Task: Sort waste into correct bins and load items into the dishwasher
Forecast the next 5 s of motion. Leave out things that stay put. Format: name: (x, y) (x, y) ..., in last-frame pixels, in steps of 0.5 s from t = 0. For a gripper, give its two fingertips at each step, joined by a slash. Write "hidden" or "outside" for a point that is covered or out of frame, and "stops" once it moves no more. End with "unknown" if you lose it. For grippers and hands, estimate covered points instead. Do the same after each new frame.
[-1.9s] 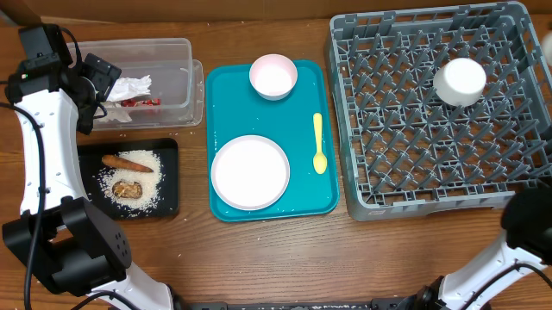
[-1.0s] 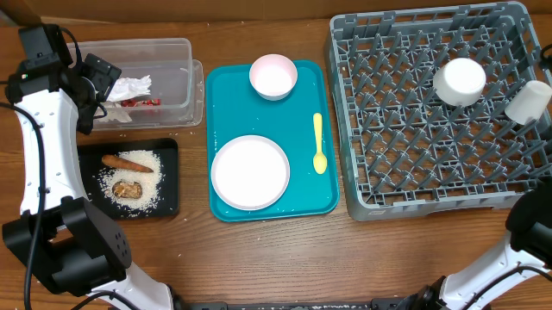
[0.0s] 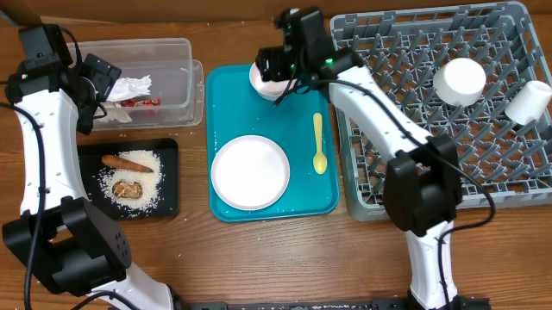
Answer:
pink bowl: (273, 77) (274, 77) (280, 84) (288, 87) (292, 89) hidden (291, 65) (345, 42) (402, 23) (402, 39) (408, 53)
robot's right gripper: (256, 66)/(286, 61) (242, 91)/(270, 83) (257, 105)/(274, 100) (272, 91)/(272, 91) (261, 81)/(277, 76) (267, 100)/(281, 95) (271, 87)/(271, 87) outside (390, 8)/(390, 8) (408, 17)/(409, 24) (475, 13)/(478, 43)

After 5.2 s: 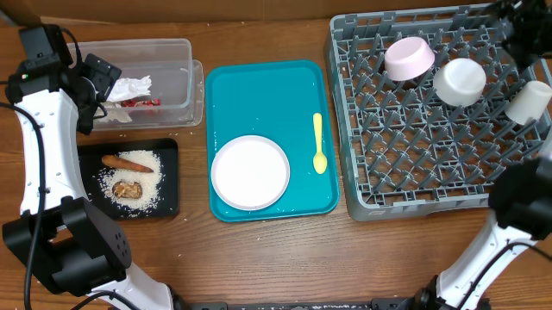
pale pink plate: (250, 172) (250, 172) (250, 172) (250, 172) (250, 172) (250, 172) (250, 172) (250, 172) (251, 172) (254, 170) (270, 158)
robot's right gripper: (487, 5)/(504, 38) (411, 8)/(423, 14) (413, 41)/(415, 42) (421, 54)/(422, 55) (435, 39)/(442, 43) (275, 98)/(314, 99) (215, 179)/(253, 165) (207, 201)/(232, 188) (209, 206)/(227, 194) (217, 200)/(231, 190) (228, 182)/(232, 179)

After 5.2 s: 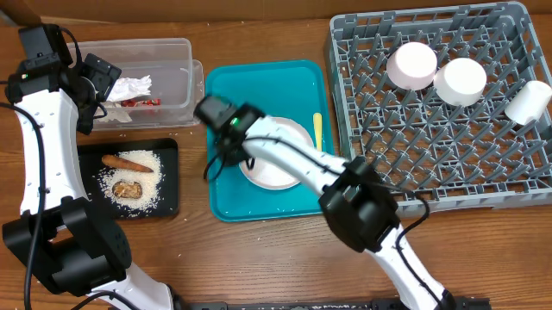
pale pink plate: (276, 153) (276, 153) (276, 153) (276, 153) (265, 148) (264, 99) (336, 63) (409, 27) (386, 36) (383, 42) (381, 46)
robot's right gripper: (238, 151)/(242, 149) (275, 111)/(297, 106) (302, 120)/(323, 115) (296, 140)/(314, 136) (300, 141)/(300, 141) (304, 94)/(304, 94) (464, 30)/(464, 30) (455, 33)/(455, 33) (429, 44)/(429, 44) (407, 43)/(414, 43) (356, 36)/(402, 41)

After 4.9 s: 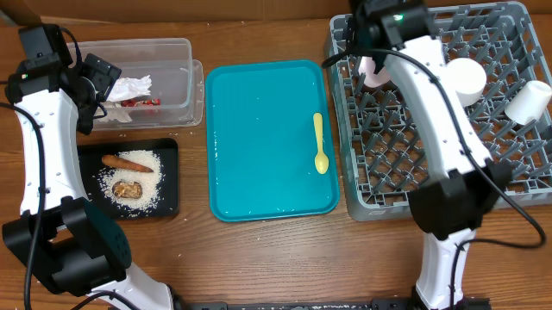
yellow spoon: (320, 145) (320, 145) (320, 145) (320, 145) (320, 145) (315, 145) (304, 146) (303, 156) (298, 156) (292, 157) (289, 156)
robot's right gripper: (364, 40)/(408, 44) (315, 62)/(359, 68) (292, 129)/(328, 130) (287, 144)/(322, 145) (289, 149)/(324, 147) (289, 151)/(321, 151) (291, 156)/(304, 157) (303, 160)/(304, 160) (285, 155)/(311, 158) (257, 166)/(286, 173) (258, 159)/(284, 172)

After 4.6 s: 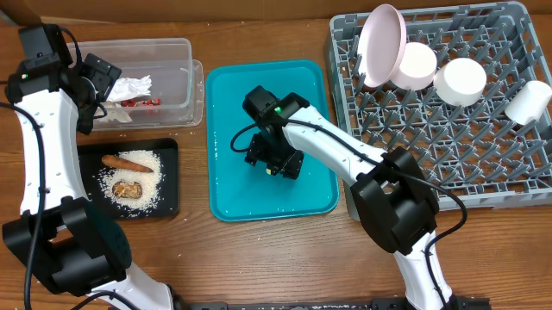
yellow spoon: (291, 157) (289, 156) hidden (298, 148) (299, 146) (299, 146) (301, 146) (300, 146) (296, 148) (289, 156) (285, 160)
robot's right gripper: (256, 165)/(284, 175) (259, 159)/(281, 171) (267, 157)/(286, 169) (275, 151)/(299, 152) (286, 156)/(307, 144) (301, 152)/(313, 146) (303, 160)/(313, 156) (302, 161)/(309, 159) (298, 162)/(306, 160) (302, 164)/(303, 164) (287, 155)/(299, 156)

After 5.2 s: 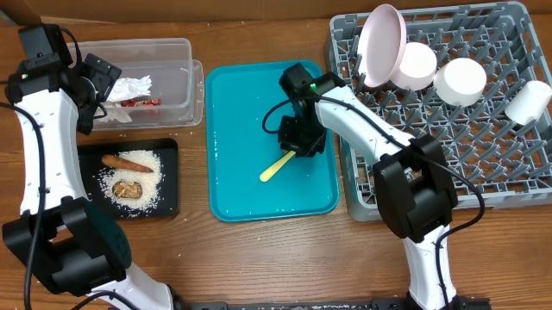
yellow spoon: (285, 160) (285, 160) (285, 160) (285, 160) (292, 153) (330, 116) (365, 87) (383, 73) (372, 72) (355, 74) (351, 74)
robot's right gripper: (285, 152)/(297, 155) (283, 149)/(292, 154) (285, 151)/(294, 157) (285, 156)/(289, 159) (291, 156)/(293, 157) (324, 106)/(325, 107) (400, 68)/(401, 68) (387, 67)/(387, 67) (361, 79)/(368, 79) (350, 92)/(378, 93) (364, 119)/(407, 123)

